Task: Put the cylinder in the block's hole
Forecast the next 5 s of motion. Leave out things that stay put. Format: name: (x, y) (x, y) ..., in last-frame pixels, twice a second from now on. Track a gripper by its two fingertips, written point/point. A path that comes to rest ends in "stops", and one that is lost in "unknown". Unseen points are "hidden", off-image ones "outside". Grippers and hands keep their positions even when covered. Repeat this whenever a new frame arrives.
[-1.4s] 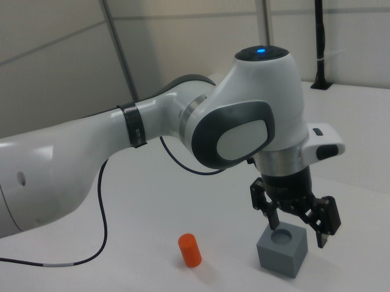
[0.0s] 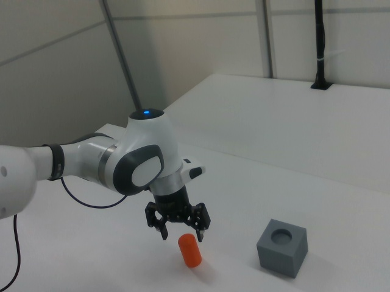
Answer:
orange cylinder: (190, 250) (188, 250) (186, 251) (222, 230) (261, 211) (268, 218) (275, 225) (278, 228) stops
gripper: (200, 239)/(168, 237) (202, 241)/(171, 242) (192, 247)/(175, 247) (217, 216)/(200, 214) (272, 211)/(253, 207) (283, 217)/(264, 213) (284, 225)/(265, 220) (285, 230)/(266, 225) (293, 216)/(258, 207) (264, 198)/(228, 189) (240, 201)/(205, 192)

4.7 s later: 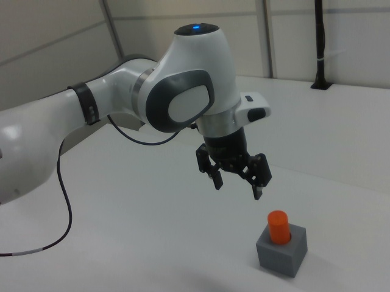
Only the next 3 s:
gripper: (258, 197)/(222, 188) (234, 197)/(199, 190) (234, 197)/(199, 190) (238, 200)/(203, 192) (240, 201)/(204, 192) (242, 203)/(207, 194) unknown

